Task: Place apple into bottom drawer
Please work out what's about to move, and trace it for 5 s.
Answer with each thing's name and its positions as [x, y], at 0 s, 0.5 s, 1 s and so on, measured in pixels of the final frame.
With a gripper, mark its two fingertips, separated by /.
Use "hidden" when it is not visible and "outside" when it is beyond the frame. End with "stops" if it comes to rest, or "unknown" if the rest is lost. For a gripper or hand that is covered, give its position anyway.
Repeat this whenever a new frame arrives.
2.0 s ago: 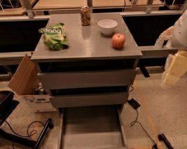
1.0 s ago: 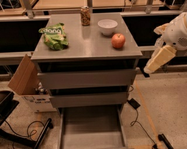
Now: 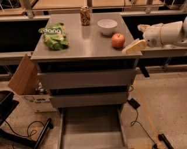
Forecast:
red apple: [118, 41] [118, 41] [118, 41] [118, 41] [116, 40] [113, 41] [112, 42] [110, 41] [109, 41] [108, 46] [108, 58]
robot gripper: [123, 52]/[138, 27] [121, 52]/[136, 27] [115, 51]/[130, 28] [109, 50]/[123, 29] [105, 49]/[118, 31] [105, 46]/[113, 35] [105, 46]/[112, 36] [104, 46]/[111, 35] [102, 47]/[109, 35] [101, 52]/[109, 38] [101, 64]/[108, 50]

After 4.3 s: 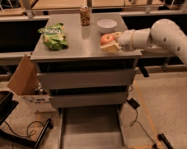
red apple: [108, 42] [108, 54] [107, 66] [105, 79] [98, 94] [93, 106] [90, 114] [89, 119] [86, 120] [80, 123] [79, 124]
robot gripper: [101, 48]/[109, 34] [101, 60]/[108, 46] [101, 72]/[108, 58] [98, 85]/[106, 71] [92, 100]/[99, 86] [87, 113]/[93, 99] [85, 120]/[91, 107] [83, 125]/[89, 113] [80, 126]/[86, 114] [75, 128]/[81, 117] [74, 129]/[79, 118]

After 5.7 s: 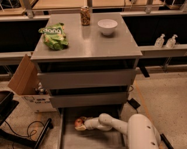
red apple: [79, 123] [79, 123] [78, 124] [90, 135] [94, 137] [93, 136] [89, 138] [91, 139] [92, 139] stops
robot gripper: [75, 128]/[80, 118] [75, 129]/[80, 118] [74, 130]/[79, 119] [76, 136]/[83, 114] [80, 137]/[87, 115] [87, 134]/[99, 111] [93, 138]/[106, 114] [93, 141]/[107, 116] [99, 134]/[118, 110] [106, 128]/[128, 105] [116, 117]/[143, 96]

